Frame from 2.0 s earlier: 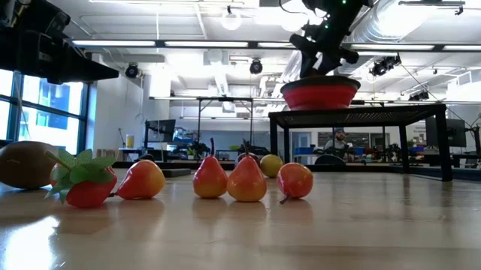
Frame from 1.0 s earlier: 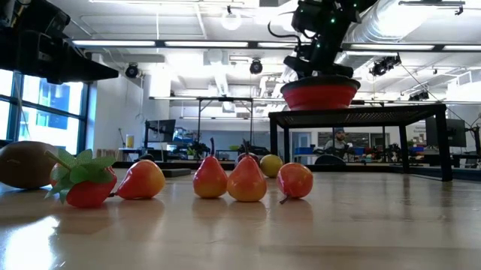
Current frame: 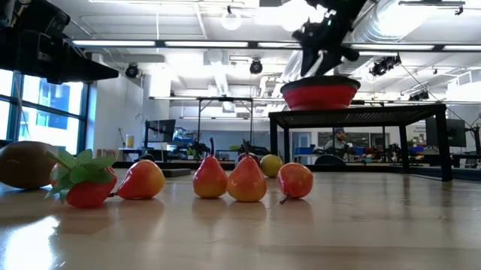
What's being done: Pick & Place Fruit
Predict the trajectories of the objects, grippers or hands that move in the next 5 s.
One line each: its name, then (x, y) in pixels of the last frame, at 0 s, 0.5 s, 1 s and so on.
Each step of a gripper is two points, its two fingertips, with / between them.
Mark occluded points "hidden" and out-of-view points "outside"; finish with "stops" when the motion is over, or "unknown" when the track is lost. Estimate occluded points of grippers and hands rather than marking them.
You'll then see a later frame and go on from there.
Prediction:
robot's right gripper: (301, 76)/(314, 79) (295, 52)/(299, 55) (293, 35)/(293, 36) (290, 26)/(290, 26) (270, 28)/(270, 28) (265, 33)/(265, 34) (237, 90)/(237, 92) (248, 102)/(250, 121) (239, 110)/(245, 127) (240, 149)/(245, 157) (241, 151)/(244, 156)

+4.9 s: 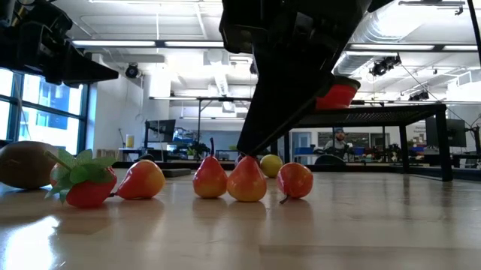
red-yellow pear: (247, 180) (247, 180) (247, 180) (248, 180) (249, 181) (248, 148) (247, 92) (247, 37) (249, 43) (258, 59) (286, 61)
robot's right gripper: (241, 150)/(244, 156) (241, 152)/(243, 155) (242, 153)/(242, 154) (243, 153)/(243, 154) (243, 154)/(243, 154) (242, 121)/(242, 122) (252, 46)/(252, 46) (251, 19)/(251, 19) (253, 30)/(253, 30) (260, 47)/(260, 47) (287, 44)/(287, 44)

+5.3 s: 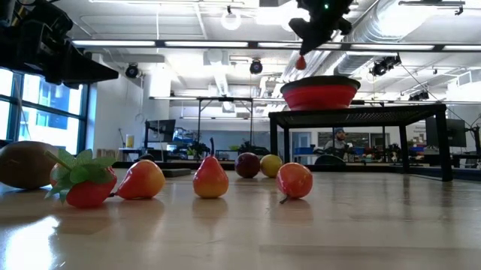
red-yellow pear: (301, 63) (307, 73) hidden hidden hidden hidden hidden hidden hidden hidden hidden
robot's right gripper: (301, 53)/(301, 53) (308, 65)/(308, 65) (309, 74)/(309, 74) (301, 88)/(301, 88) (298, 93)/(298, 93) (297, 93)/(297, 93) (298, 95)/(298, 95) (298, 95)/(299, 95) (302, 93)/(306, 93) (296, 62)/(297, 62) (283, 54)/(283, 54)

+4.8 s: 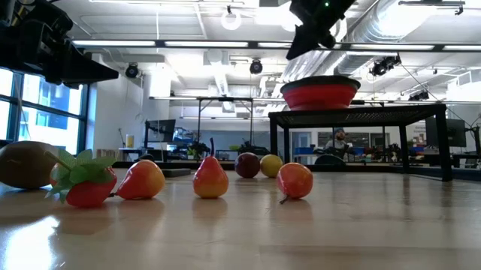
robot's right gripper: (287, 58)/(287, 58) (280, 47)/(280, 47) (269, 66)/(269, 66) (281, 79)/(281, 79) (278, 60)/(278, 60) (281, 40)/(281, 40) (247, 31)/(247, 31) (223, 79)/(223, 79) (218, 88)/(219, 91) (222, 86)/(224, 103) (219, 82)/(222, 100)

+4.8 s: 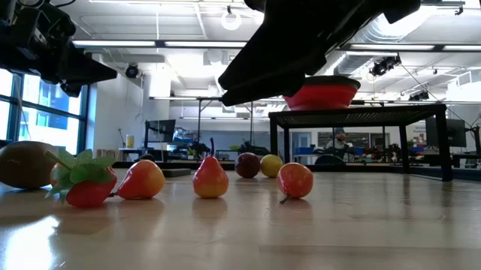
red-yellow pear: (210, 178) (210, 178) (210, 178) (210, 178) (210, 178) (210, 178) (210, 178) (209, 178) (206, 175) (213, 143) (242, 81)
robot's right gripper: (220, 84)/(223, 101) (220, 83)/(222, 101) (208, 99)/(213, 115) (206, 146)/(212, 153) (204, 143)/(209, 150) (203, 141)/(207, 147) (204, 143)/(206, 145) (209, 149)/(209, 149) (206, 145)/(206, 145) (209, 114)/(209, 114) (247, 63)/(247, 63)

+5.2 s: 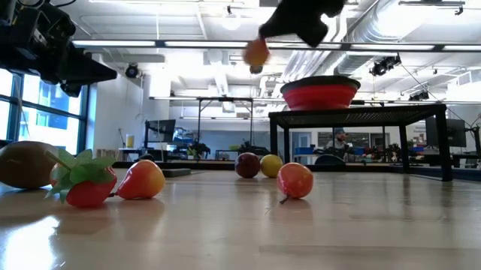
red-yellow pear: (256, 52) (279, 50) (302, 48) (320, 52) (321, 74) hidden hidden hidden hidden hidden hidden
robot's right gripper: (261, 35)/(261, 35) outside (319, 11)/(319, 11) (322, 40)/(322, 40) (323, 72)/(323, 72) (328, 91)/(328, 91) (329, 94)/(329, 94) (328, 94)/(328, 94) (327, 93)/(327, 93) (322, 92)/(328, 92) (321, 60)/(328, 62)

